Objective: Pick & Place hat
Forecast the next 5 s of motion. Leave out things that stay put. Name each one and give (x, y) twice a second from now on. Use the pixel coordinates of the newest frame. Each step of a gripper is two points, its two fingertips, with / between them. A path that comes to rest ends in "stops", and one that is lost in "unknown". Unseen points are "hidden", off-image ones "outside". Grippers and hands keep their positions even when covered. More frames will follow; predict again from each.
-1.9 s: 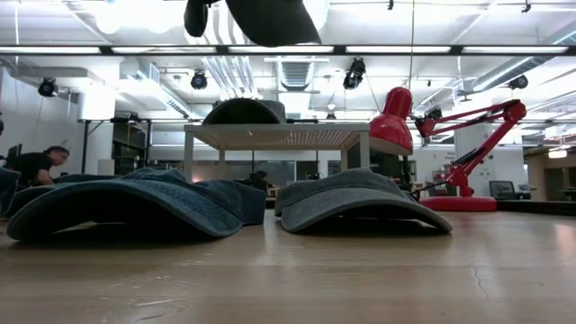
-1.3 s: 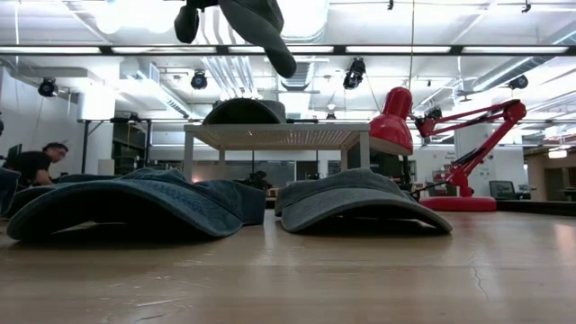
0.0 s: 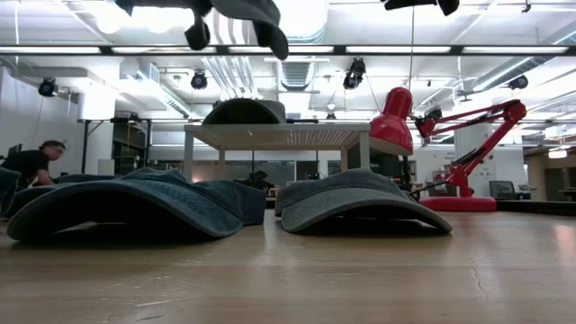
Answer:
gray visor hat: (250, 14) (251, 31) (249, 42) (248, 46) (248, 52) (248, 58) (248, 58) (248, 58) (248, 59) (246, 56) (243, 53)
robot's left gripper: outside (244, 20)/(244, 20) (241, 33)/(241, 33) (239, 36)/(239, 36) (241, 41)/(240, 38) (240, 49)/(238, 39) (239, 48)/(237, 38) (238, 47)/(236, 38) (238, 46)/(236, 37) (235, 42)/(233, 33) (232, 34)/(231, 34)
robot's right gripper: (380, 1)/(384, 8) (379, 0)/(383, 8) (379, 1)/(382, 7) outside/(382, 6) outside/(380, 3) outside/(381, 3) outside (325, 21)/(329, 24) (299, 51)/(306, 55) (280, 55)/(287, 59) (281, 56)/(288, 61)

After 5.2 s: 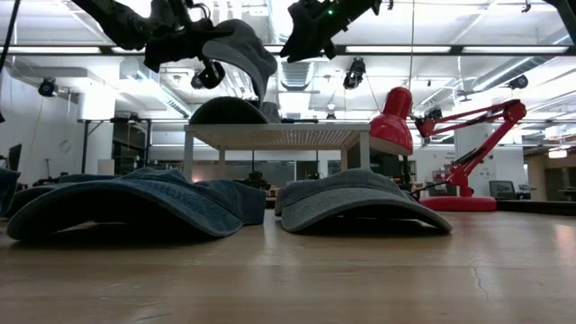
gray visor hat: (241, 52) (241, 32) (243, 25) (243, 17) (243, 13) (244, 12) (245, 12) (245, 12) (245, 19) (243, 25) (250, 28)
robot's left gripper: (231, 33)/(231, 33) (228, 13)/(228, 13) (228, 8)/(228, 8) outside outside outside outside outside outside (223, 4)/outside (221, 8)/outside
robot's right gripper: (281, 56)/(287, 61) (280, 43)/(286, 49) (279, 30)/(285, 38) (275, 16)/(280, 25) (274, 0)/(276, 13) outside/(273, 6) outside/(266, 9) (266, 4)/(266, 4) (266, 6)/(266, 6) (270, 13)/(270, 13) (271, 10)/(271, 10)

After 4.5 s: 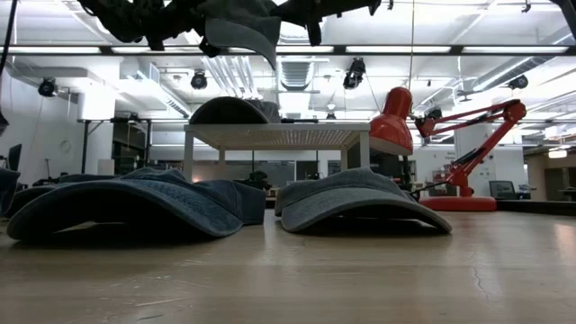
gray visor hat: (243, 25) (250, 28) (253, 29) (251, 28) (249, 27) (242, 41) (235, 46) (220, 53) (226, 66) (228, 80) (233, 82)
robot's left gripper: (223, 4)/outside (221, 8)/outside (217, 18)/(211, 8) (215, 27)/(211, 18) (209, 27)/(203, 18) (204, 16)/(198, 8) outside stops
robot's right gripper: (270, 13)/(270, 13) (271, 10)/(271, 10) (276, 1)/(276, 1) (276, 6)/(276, 6) outside (246, 17)/(246, 17) (244, 21)/(244, 21) (226, 33)/(226, 33) (230, 39)/(230, 39) (237, 60)/(237, 60) (240, 64)/(240, 64)

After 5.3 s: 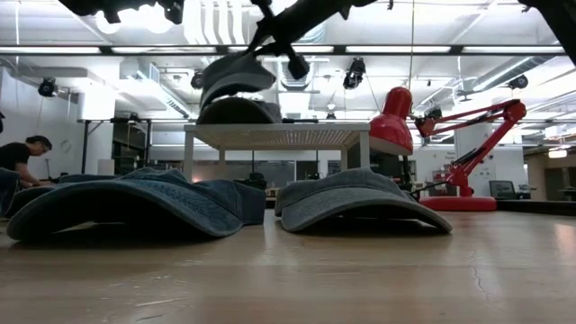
gray visor hat: (238, 79) (240, 88) (241, 90) stops
gray visor hat: (358, 202) (358, 202) (358, 202) (358, 202) (358, 202) (358, 202) (358, 202) (361, 202) (365, 203) (369, 204) (355, 147)
robot's right gripper: (246, 57)/(246, 57) (254, 67)/(254, 67) (257, 68)/(263, 75) (277, 60)/(289, 71) (326, 59)/(340, 68) (333, 94)/(359, 104) (338, 151)/(373, 159) (359, 185)/(393, 190) (366, 209)/(396, 215) (385, 213)/(387, 214) (362, 127)/(362, 127)

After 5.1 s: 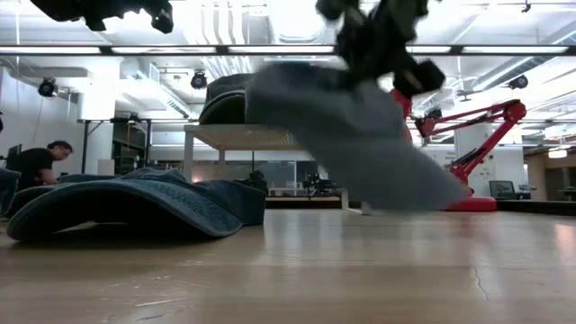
gray visor hat: (353, 135) (292, 59) (242, 14) (223, 21) (229, 36) (234, 52) (238, 62) (237, 65) (236, 67) (237, 71) (237, 76)
robot's right gripper: (353, 96)/(353, 96) outside outside (256, 6)/(256, 6) (253, 24)/(253, 24) (254, 34)/(254, 34) (257, 45)/(257, 45) (253, 47)/(253, 48) (254, 48)/(254, 48) (252, 48)/(255, 52) (253, 47)/(258, 55)

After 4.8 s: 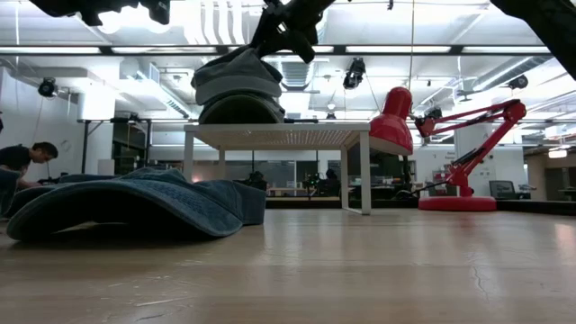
robot's left gripper: outside outside outside outside outside outside outside outside outside (185, 3)/outside (154, 61)/(158, 54)
robot's right gripper: (252, 47)/(257, 55) (252, 42)/(256, 50) (259, 48)/(262, 54) (270, 34)/(273, 41) (295, 10)/(299, 18) (304, 17)/(306, 20) (306, 31)/(307, 32) (321, 22)/(322, 24) (359, 20)/(359, 21) (384, 15)/(385, 17) (385, 20)/(385, 22)

